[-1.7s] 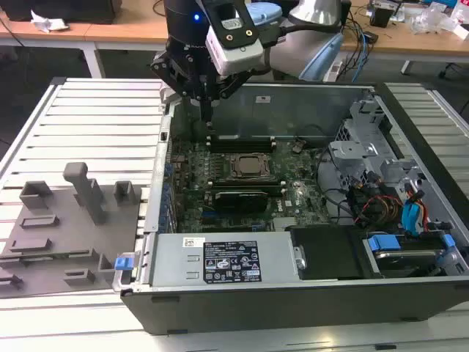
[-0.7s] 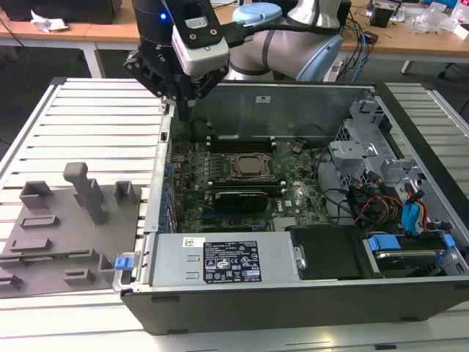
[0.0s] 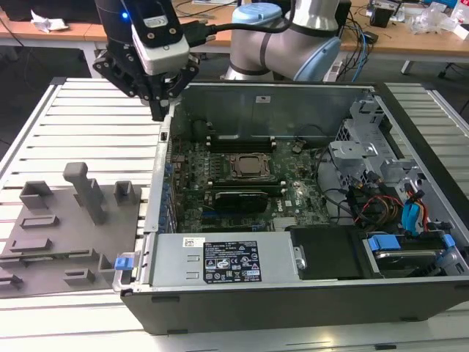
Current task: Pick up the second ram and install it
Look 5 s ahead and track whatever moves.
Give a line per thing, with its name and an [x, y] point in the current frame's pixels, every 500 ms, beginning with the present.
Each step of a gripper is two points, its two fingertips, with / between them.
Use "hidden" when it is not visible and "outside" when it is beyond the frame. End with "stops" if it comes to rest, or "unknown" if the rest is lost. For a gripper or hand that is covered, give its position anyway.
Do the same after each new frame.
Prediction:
black two-finger robot gripper: [156, 121]/[161, 120] [148, 121]/[153, 120] [139, 121]/[144, 120] [129, 121]/[134, 120] [118, 121]/[124, 120] [111, 121]/[116, 120] [104, 121]/[109, 120] [97, 121]/[102, 121] [90, 122]/[95, 121] [80, 122]/[85, 121] [65, 122]/[70, 121]

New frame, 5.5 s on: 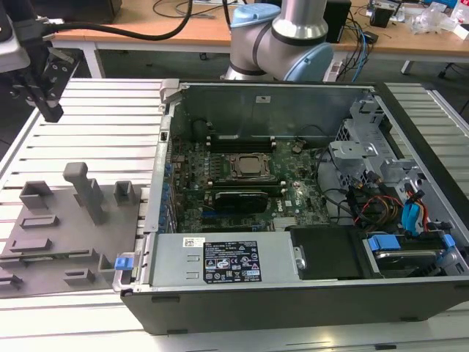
black two-finger robot gripper: [50, 122]/[56, 121] [39, 122]/[45, 121] [28, 123]/[34, 122] [16, 126]/[22, 125] [11, 136]/[17, 135] [10, 141]/[15, 140] [7, 146]/[13, 145] [5, 151]/[10, 150] [3, 155]/[8, 153] [1, 159]/[5, 157] [0, 162]/[3, 159]

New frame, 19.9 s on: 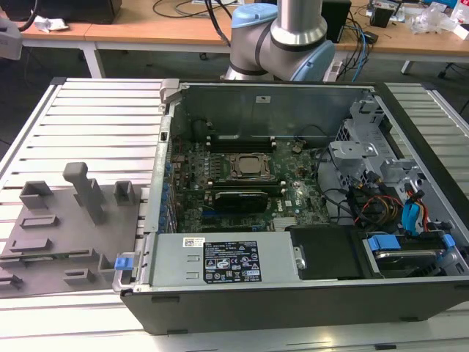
black two-finger robot gripper: outside outside outside outside [0, 179]/[1, 162] [0, 181]/[3, 164] [0, 184]/[5, 167] [1, 188]/[8, 171] [1, 192]/[11, 175] [3, 195]/[13, 177] [4, 197]/[14, 179]

